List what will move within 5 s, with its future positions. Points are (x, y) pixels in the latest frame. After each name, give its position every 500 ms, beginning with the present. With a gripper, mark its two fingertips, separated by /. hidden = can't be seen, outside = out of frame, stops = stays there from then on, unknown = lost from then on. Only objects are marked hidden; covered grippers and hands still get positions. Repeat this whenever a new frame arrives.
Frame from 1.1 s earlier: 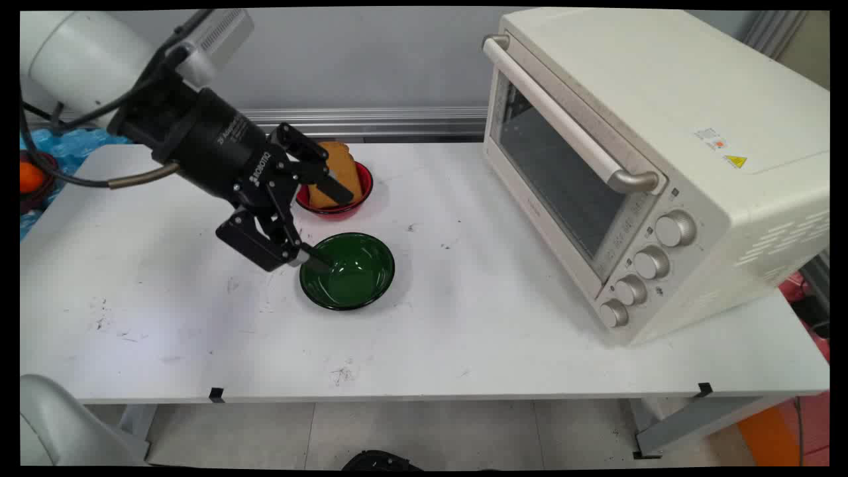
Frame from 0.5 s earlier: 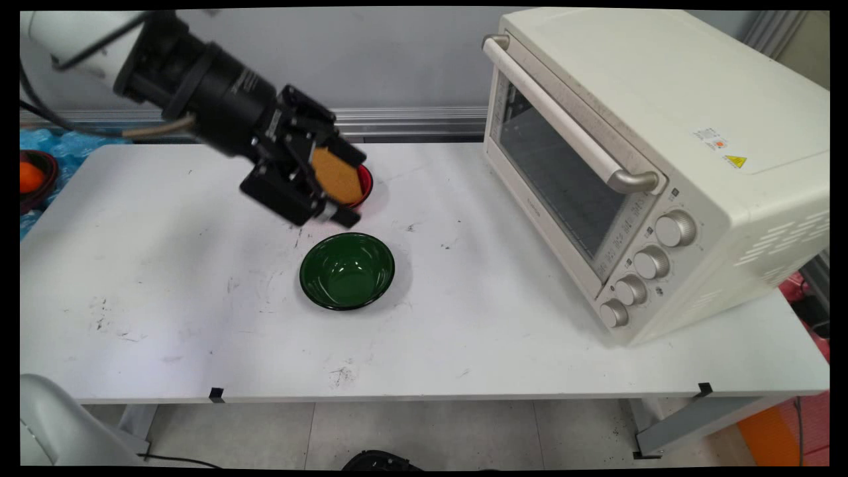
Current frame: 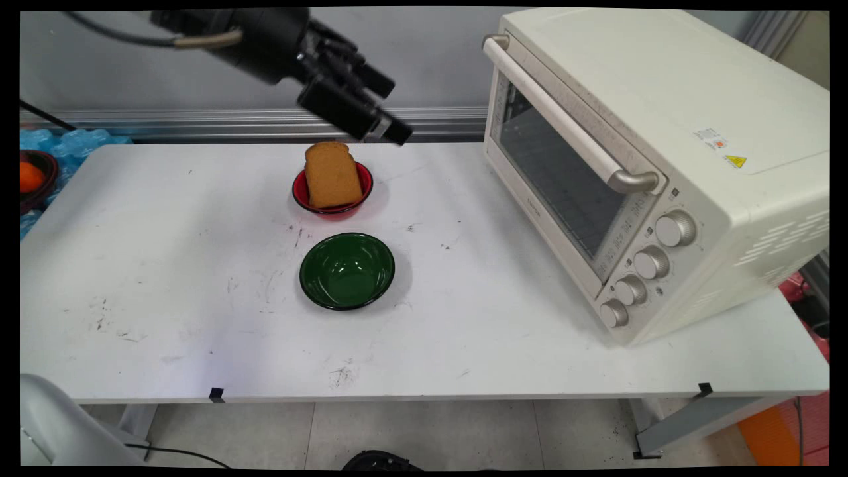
glass oven door with handle: (562, 162) (562, 162) (562, 162) (562, 162) (562, 162) (562, 162) (562, 162) (562, 162) (562, 162) (555, 166) (543, 175)
black two-finger gripper: (407, 138)/(391, 90) (469, 86)/(438, 39) (520, 66)/(488, 24) (562, 63)/(528, 22) (578, 67)/(548, 30) (578, 72)/(554, 39) (577, 77)/(559, 48) (570, 88)/(554, 63) (563, 99)/(550, 78) (548, 110)/(537, 90) (523, 130)/(513, 109)

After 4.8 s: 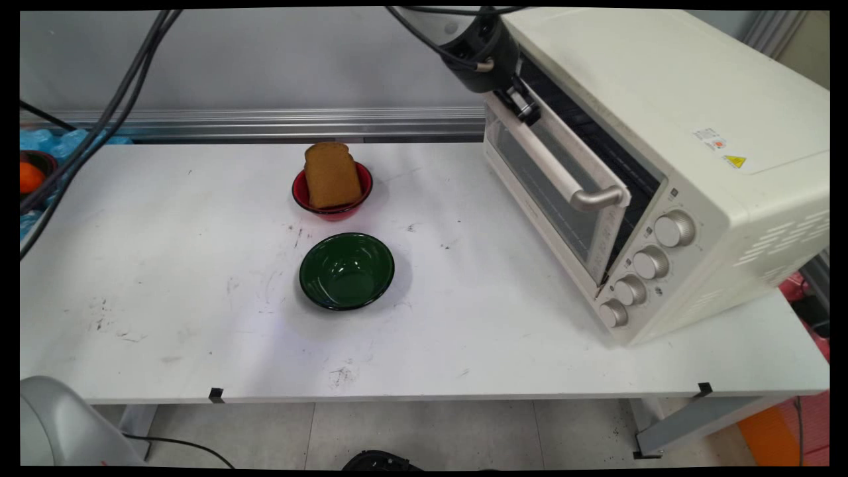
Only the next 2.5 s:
glass oven door with handle: (549, 171) (534, 182) (521, 192) (510, 199) (500, 205) (492, 209)
black two-finger gripper: (534, 121)/(523, 101) (507, 143)/(497, 122) (489, 160)/(480, 138) (473, 174)/(466, 153) (458, 189)/(451, 167) (447, 200)/(440, 179)

